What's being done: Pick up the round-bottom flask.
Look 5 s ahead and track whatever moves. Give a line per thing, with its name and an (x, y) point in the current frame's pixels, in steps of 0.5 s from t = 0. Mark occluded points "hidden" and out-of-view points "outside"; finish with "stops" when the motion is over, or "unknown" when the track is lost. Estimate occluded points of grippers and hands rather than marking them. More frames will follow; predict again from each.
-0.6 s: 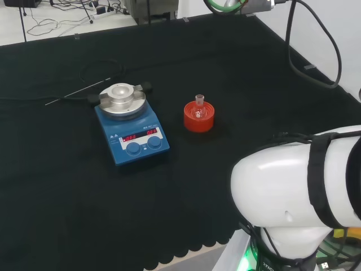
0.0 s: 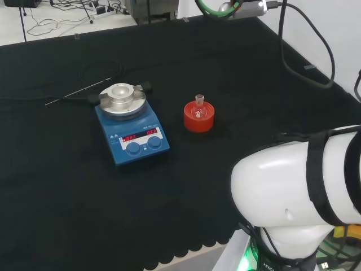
robot's hand: outside outside outside (211, 31) (208, 64) (202, 66) (202, 92) (203, 96) stops

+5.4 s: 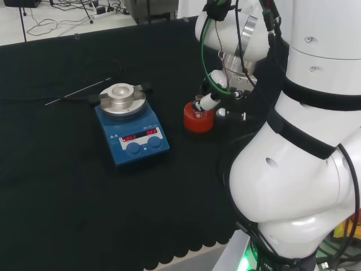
robot's hand: (201, 98) (200, 98) (202, 99) (205, 92) (200, 94) (194, 97) (191, 100) (189, 101) (190, 104) (191, 105) (196, 105)

